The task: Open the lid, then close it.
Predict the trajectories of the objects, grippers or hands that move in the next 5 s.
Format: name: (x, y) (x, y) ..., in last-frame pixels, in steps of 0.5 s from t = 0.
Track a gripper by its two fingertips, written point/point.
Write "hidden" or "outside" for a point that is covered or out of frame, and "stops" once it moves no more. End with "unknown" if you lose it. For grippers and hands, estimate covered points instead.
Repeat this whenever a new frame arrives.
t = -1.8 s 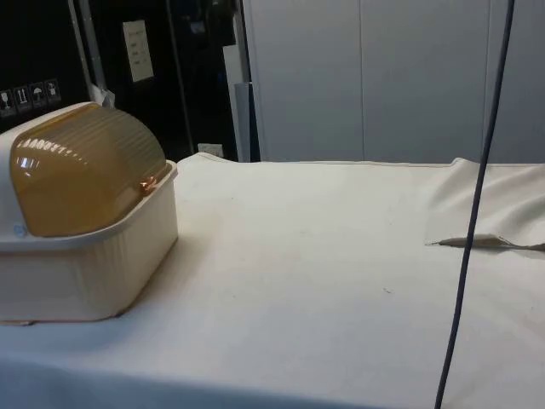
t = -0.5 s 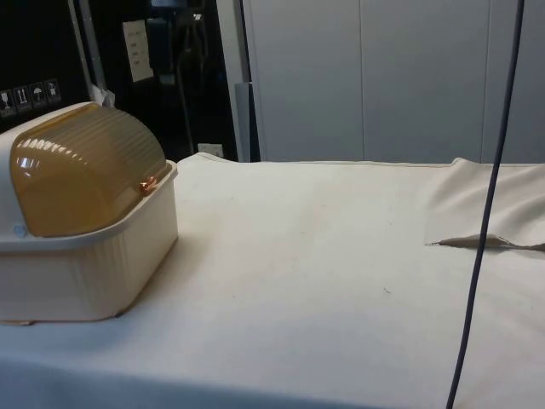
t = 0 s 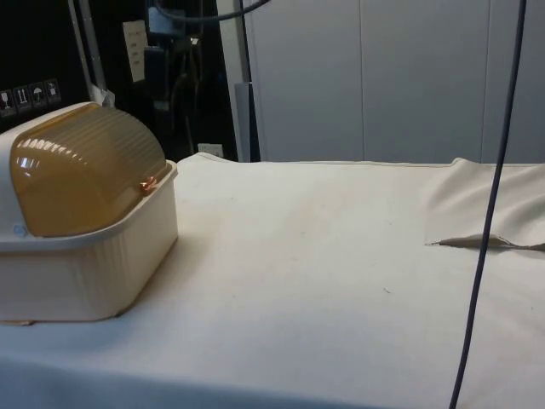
black robot gripper: (164, 130)/(193, 112) (164, 149)/(191, 131) (164, 163)/(189, 145) (163, 173)/(186, 155) (162, 183)/(184, 163) (159, 189)/(177, 171) (163, 189)/(170, 181) (162, 190)/(166, 185) stops

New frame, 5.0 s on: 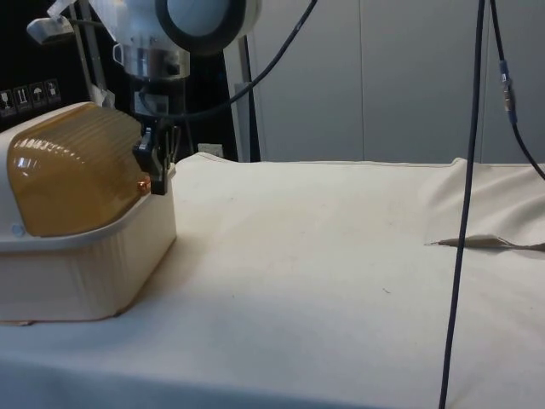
translucent amber lid: (84, 170) (86, 170) (86, 170) (85, 170) (80, 167) (73, 164) (61, 160) (52, 157) stops
cream storage box: (73, 222) (74, 222) (74, 222) (73, 222) (72, 220) (69, 218) (64, 214) (66, 216) (73, 220) stops
black robot gripper: (158, 193)/(163, 188) (162, 193)/(166, 189) (162, 191)/(166, 187) (156, 192)/(160, 187) (149, 186)/(154, 181) (142, 178)/(147, 173) (130, 166)/(135, 162) (115, 159)/(120, 155) (98, 145)/(103, 142) (83, 126)/(89, 123) (71, 100)/(76, 97)

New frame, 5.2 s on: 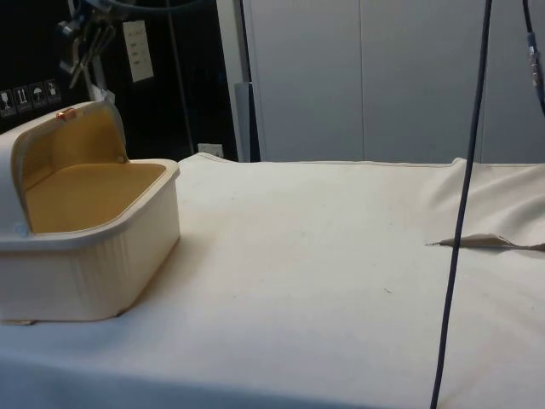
black robot gripper: (66, 87)/(72, 84) (53, 57)/(58, 55) (42, 38)/(47, 35) (37, 32)/(42, 29) (41, 45)/(46, 43) (41, 59)/(46, 57) (39, 63)/(46, 60) (32, 64)/(52, 57) (21, 64)/(61, 52) (14, 79)/(54, 66) (20, 86)/(41, 79)

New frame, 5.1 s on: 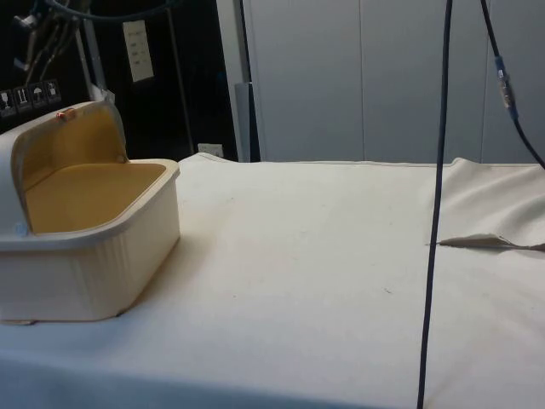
translucent amber lid: (53, 156) (53, 156) (53, 156) (53, 156) (53, 156) (57, 155) (64, 155) (73, 159) (81, 165) (89, 170) (89, 170)
black robot gripper: (21, 87)/(38, 81) (32, 94)/(37, 91) (35, 103)/(40, 101) (40, 109)/(45, 106) (49, 112)/(54, 110) (62, 114)/(67, 111) (80, 118)/(85, 115) (102, 131)/(107, 127) (125, 150)/(130, 146) (147, 165)/(152, 161) (165, 167)/(171, 162)

